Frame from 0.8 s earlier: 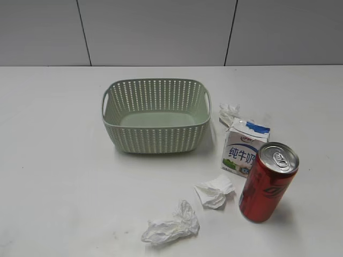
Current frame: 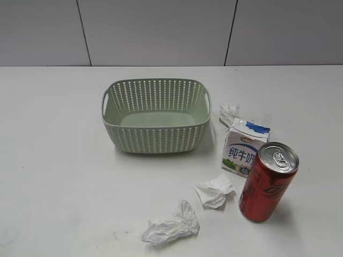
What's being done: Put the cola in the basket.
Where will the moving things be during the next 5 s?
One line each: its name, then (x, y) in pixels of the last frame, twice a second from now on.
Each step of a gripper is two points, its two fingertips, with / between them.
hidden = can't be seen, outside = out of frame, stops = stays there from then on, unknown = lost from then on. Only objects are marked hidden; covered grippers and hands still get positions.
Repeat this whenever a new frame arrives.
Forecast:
red cola can: (268, 182) (268, 182) (268, 182) (268, 182) (268, 182) (268, 182) (267, 182) (267, 182) (267, 182) (263, 143) (238, 58)
robot's right gripper: outside outside outside outside (330, 141)/outside (278, 171)/(317, 166) (253, 172)/(291, 167) (250, 186)/(286, 180) (252, 183)/(283, 178) (248, 146)/(277, 140) (219, 57)/(247, 53)

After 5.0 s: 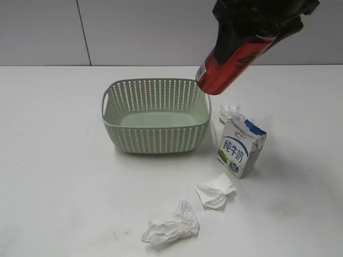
red cola can: (238, 58) (207, 84) (183, 103) (183, 103) (181, 103) (178, 102) stops
robot's right gripper: (219, 57)/(247, 53) (177, 89)/(198, 78) (178, 108)/(194, 93) (177, 110)/(192, 95) (177, 110)/(192, 95) (170, 110)/(189, 93) (159, 59)/(184, 45) (255, 7)/(285, 5) (341, 30)/outside outside outside

